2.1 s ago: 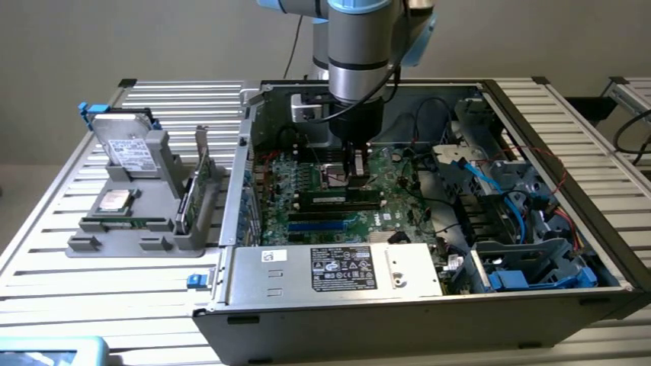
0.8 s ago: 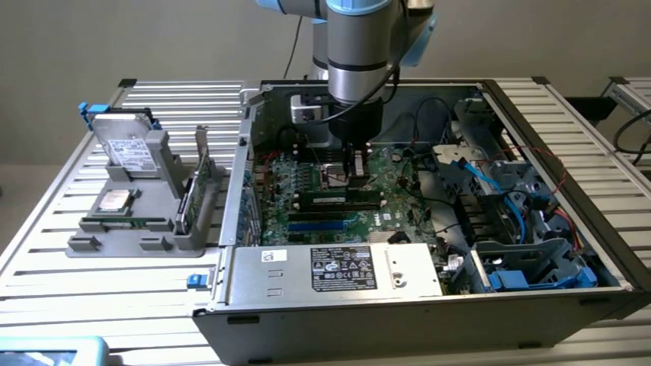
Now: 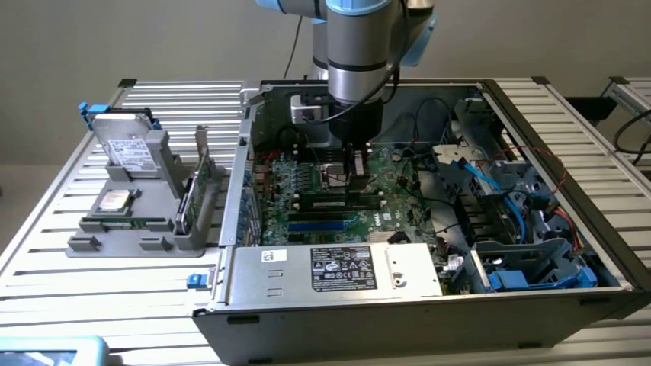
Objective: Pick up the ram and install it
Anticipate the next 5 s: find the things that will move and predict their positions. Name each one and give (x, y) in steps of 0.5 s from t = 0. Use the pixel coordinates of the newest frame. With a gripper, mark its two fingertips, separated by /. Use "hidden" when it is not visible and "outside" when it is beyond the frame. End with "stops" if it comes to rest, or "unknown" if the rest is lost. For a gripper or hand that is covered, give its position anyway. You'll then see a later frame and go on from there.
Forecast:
gripper: (351, 194)/(352, 200) (353, 191)/(354, 198) (357, 189)/(359, 196) (359, 187)/(361, 194) (360, 187)/(361, 194) (360, 187)/(361, 194) (360, 189)/(361, 191) stops

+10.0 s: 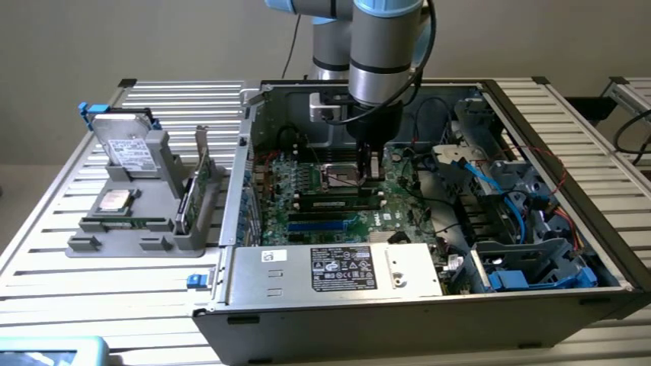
gripper: (364, 196)/(364, 196) (363, 196)/(364, 197) (363, 197)/(363, 197) (363, 197)/(363, 197) (363, 197)/(363, 197) (363, 197)/(363, 198) (363, 197)/(363, 198) (360, 193)/(361, 193) (350, 193)/(350, 193) (340, 193)/(340, 194) (335, 194)/(335, 195)

